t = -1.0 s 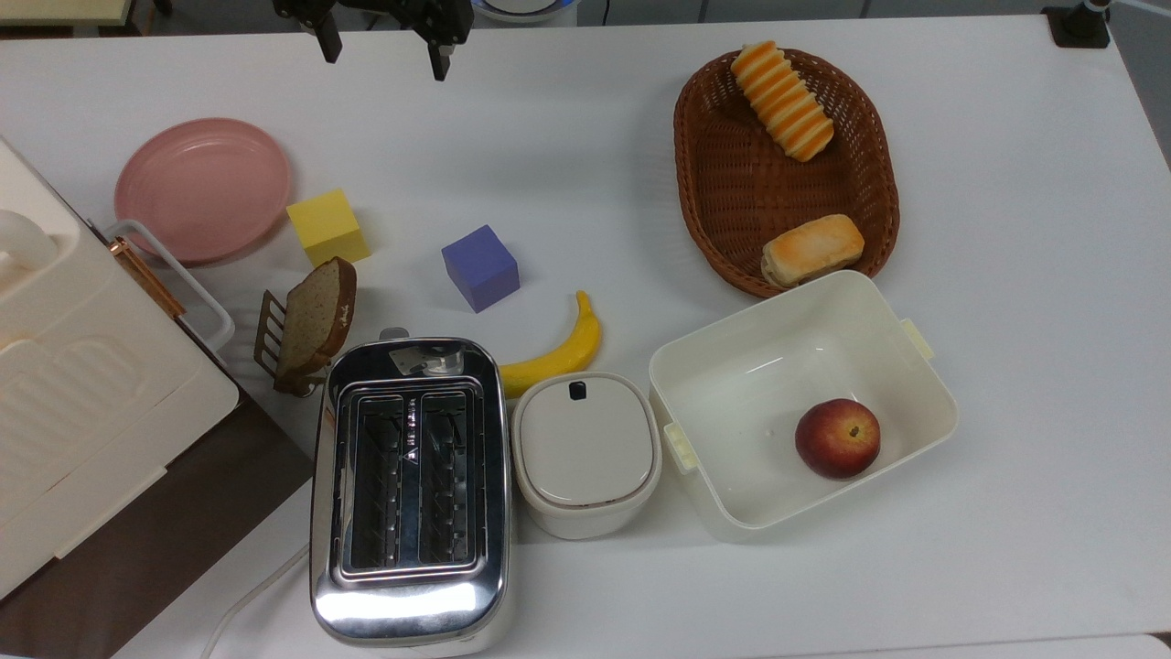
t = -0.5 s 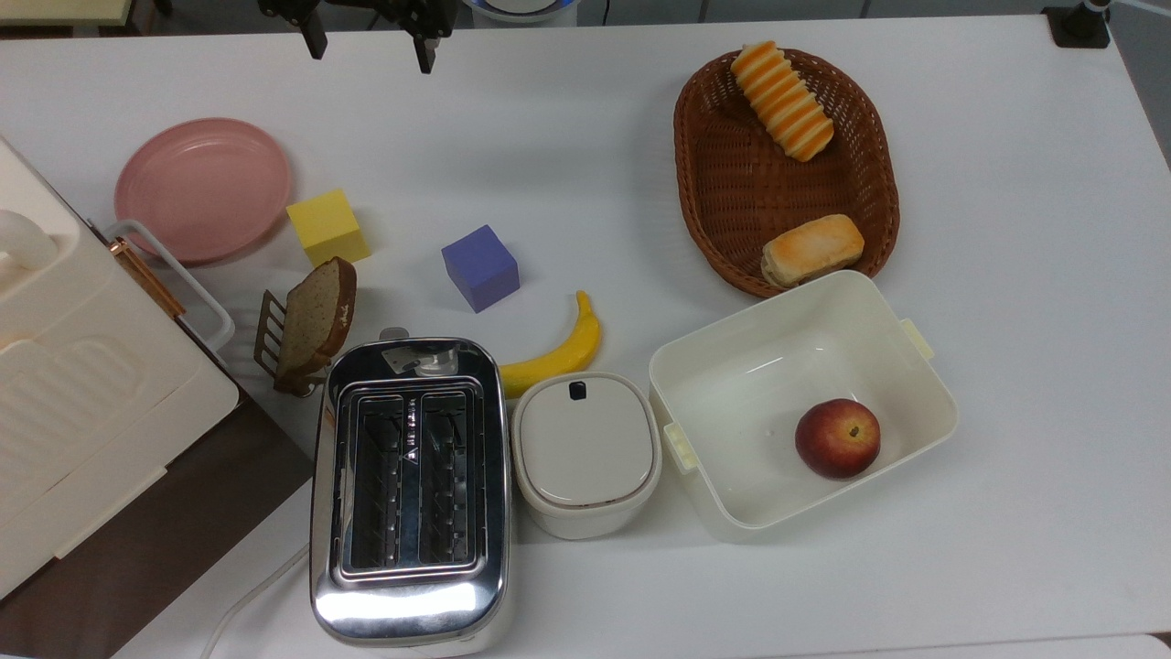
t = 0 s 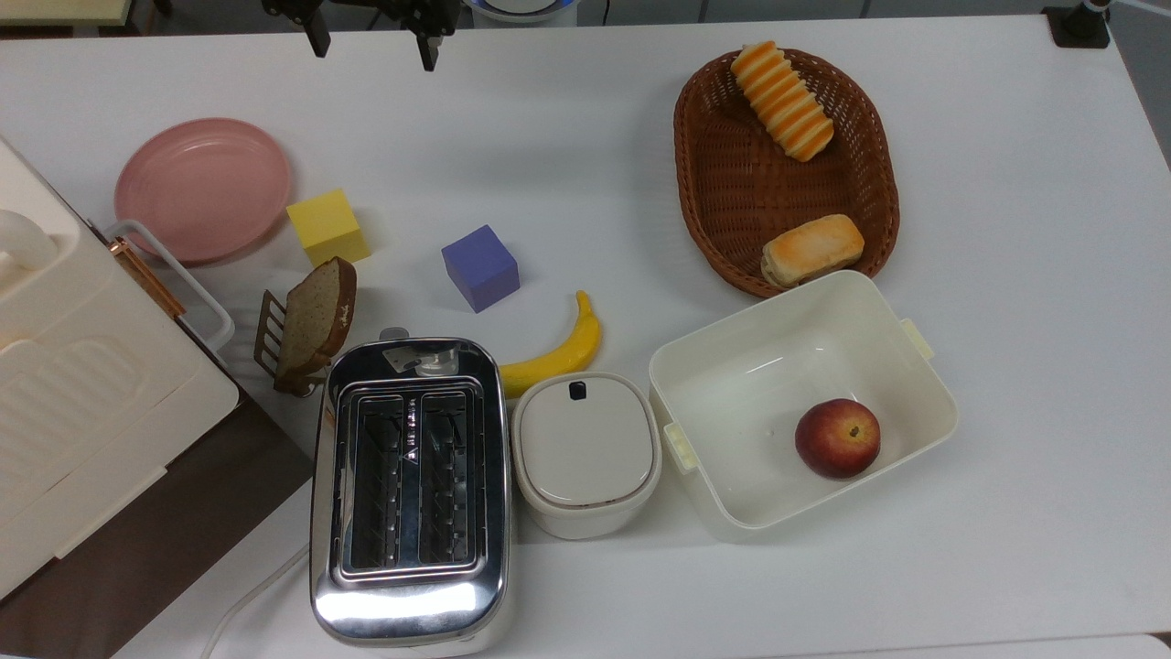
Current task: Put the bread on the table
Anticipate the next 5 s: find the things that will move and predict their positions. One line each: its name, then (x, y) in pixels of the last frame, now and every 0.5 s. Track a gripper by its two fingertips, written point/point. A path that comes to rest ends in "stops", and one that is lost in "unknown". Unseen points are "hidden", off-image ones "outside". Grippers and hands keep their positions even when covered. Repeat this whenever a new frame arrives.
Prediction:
gripper: (329, 52)/(428, 65) (413, 86)/(508, 90) (555, 130)/(646, 133) (679, 98)/(761, 92) (681, 98)/(756, 90) (714, 85)/(782, 73) (720, 87)/(784, 74) (737, 77)/(800, 63) (755, 67)/(817, 51) (751, 82)/(811, 66) (759, 86)/(796, 77)

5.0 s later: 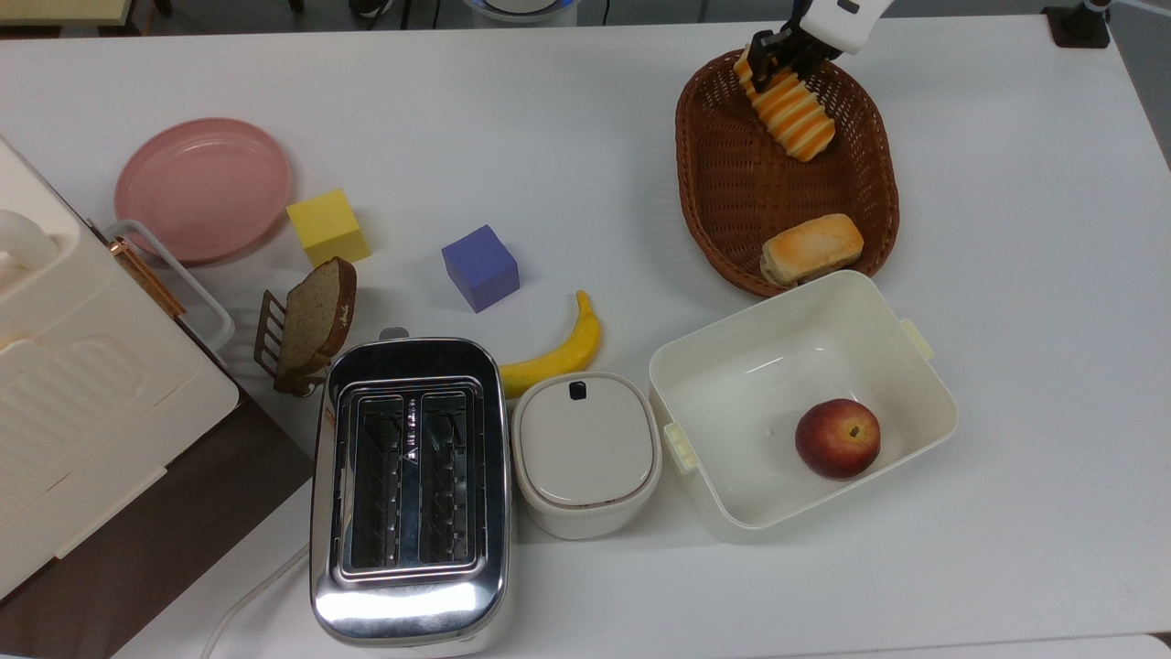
striped bread roll: (787, 103) (782, 110) (750, 127) (690, 146) (644, 179) (635, 203) (633, 204) (576, 196) (589, 202) (604, 208) (600, 207)
gripper: (760, 86)/(796, 77) (771, 88)/(779, 86) (757, 101)/(766, 100) (672, 113)/(683, 114) (630, 145)/(641, 146) (622, 170)/(633, 171) (608, 173)/(648, 176) (559, 166)/(645, 177) (383, 129)/(478, 155) (311, 69)/(408, 89) (310, 66)/(408, 84)

